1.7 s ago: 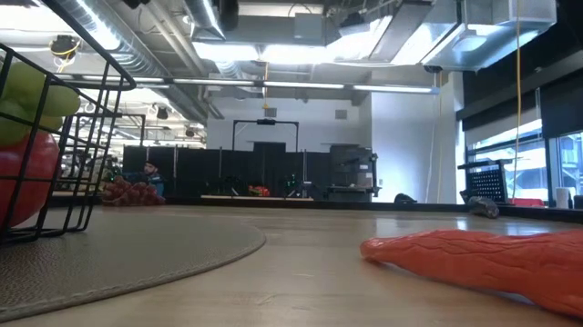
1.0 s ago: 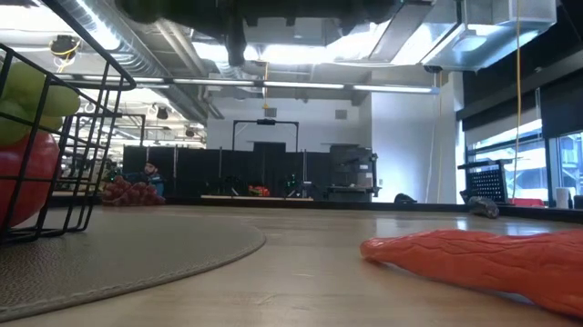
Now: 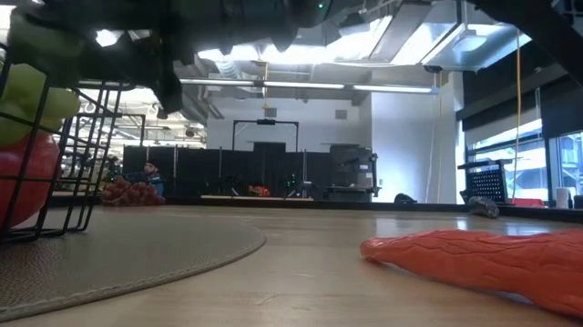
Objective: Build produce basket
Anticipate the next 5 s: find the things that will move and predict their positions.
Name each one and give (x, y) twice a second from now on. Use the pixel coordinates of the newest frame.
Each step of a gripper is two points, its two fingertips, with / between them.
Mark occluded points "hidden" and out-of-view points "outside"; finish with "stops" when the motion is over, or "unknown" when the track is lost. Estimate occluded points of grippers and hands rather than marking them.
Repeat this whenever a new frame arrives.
green mango: (46, 48) (47, 49) (49, 51) (57, 66) (61, 81) (62, 100) stops
robot's left gripper: (135, 5)/outside (135, 5)/outside (135, 5)/outside (135, 5)/outside (132, 7)/outside (131, 13)/(127, 5) (130, 62)/(134, 59) (133, 67)/(137, 65) (125, 48)/(126, 44) (136, 42)/(138, 37) (137, 40)/(138, 34)
robot's right gripper: (42, 25)/(58, 60) (38, 20)/(59, 62) (39, 19)/(61, 65) (38, 8)/(63, 63) outside/(82, 44) outside/(177, 18) (247, 4)/(255, 23) outside/(371, 35) (413, 70)/(463, 106) (484, 205)/(541, 239) (467, 295)/(535, 321)

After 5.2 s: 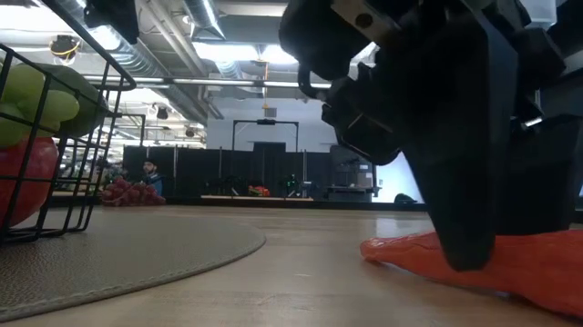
orange carrot: (501, 263) (499, 266) (370, 117) (248, 43) hidden hidden hidden hidden hidden hidden hidden
robot's left gripper: (137, 40)/(138, 34) (137, 40)/(138, 34) (137, 39)/(138, 34) (136, 38)/(137, 33) (133, 30)/(132, 23) (126, 21)/(124, 14) (126, 21)/(123, 13) (118, 0)/outside outside outside outside
robot's right gripper: (475, 311)/outside (450, 285)/(456, 287) (313, 120)/(315, 121) (189, 0)/(189, 2) outside outside outside outside outside outside outside

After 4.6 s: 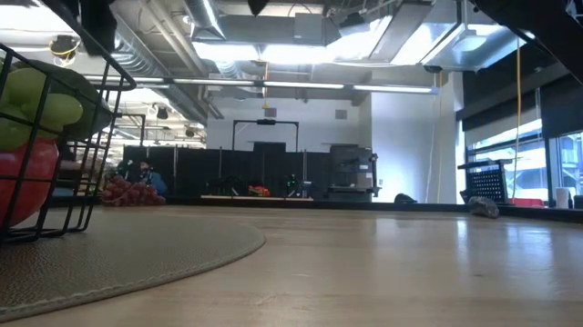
robot's left gripper: outside outside outside (126, 3)/outside (146, 57)/(151, 55) (145, 116)/(150, 115) (135, 149)/(140, 149) (126, 161)/(131, 162) (117, 151)/(122, 151) (118, 174)/(123, 176) (119, 173)/(124, 175)
robot's right gripper: outside outside outside (334, 53)/(342, 54) (348, 74)/(356, 74) (336, 72)/(342, 75) (336, 73)/(341, 75) (336, 73)/(341, 76) (326, 70)/(332, 73) stops

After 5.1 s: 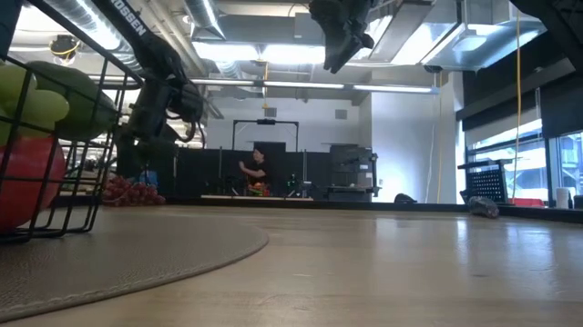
robot's left gripper: (119, 173)/(125, 175) (124, 173)/(129, 175) (124, 177)/(129, 179) (118, 181)/(123, 184) (118, 181)/(122, 184) (117, 181)/(121, 183) (123, 182)/(125, 184) (122, 182)/(125, 184) (110, 187)/(113, 189) (114, 188)/(114, 189) (119, 179)/(119, 179)

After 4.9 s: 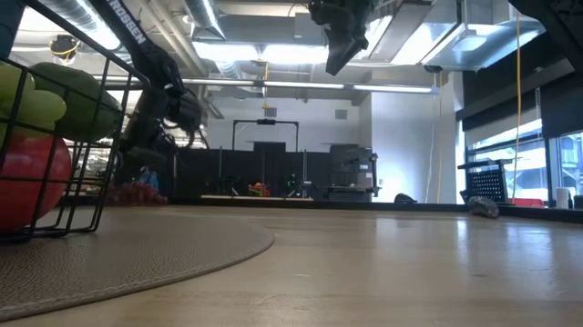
red grape bunch: (133, 193) (126, 154) (120, 114) (105, 62) (46, 10) (4, 21) (9, 24) hidden hidden hidden hidden
robot's left gripper: (116, 184)/(116, 184) (130, 146)/(130, 146) (120, 106)/(120, 106) (107, 25)/(107, 25) outside outside outside outside outside outside outside
robot's right gripper: (328, 73)/(331, 75) (326, 72)/(330, 74) (318, 66)/(321, 70) (301, 36)/(302, 45) (294, 9)/(293, 22) outside/(287, 4) outside outside outside outside/(281, 2) outside/(284, 3)

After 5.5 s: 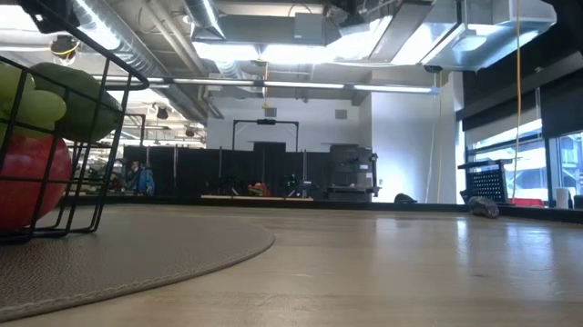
robot's left gripper: (58, 20)/(52, 10) (97, 37)/(97, 30) (105, 36)/(105, 30) (111, 2)/outside outside (111, 2)/outside stops
robot's right gripper: outside outside/(358, 5) outside outside outside outside outside outside outside outside outside

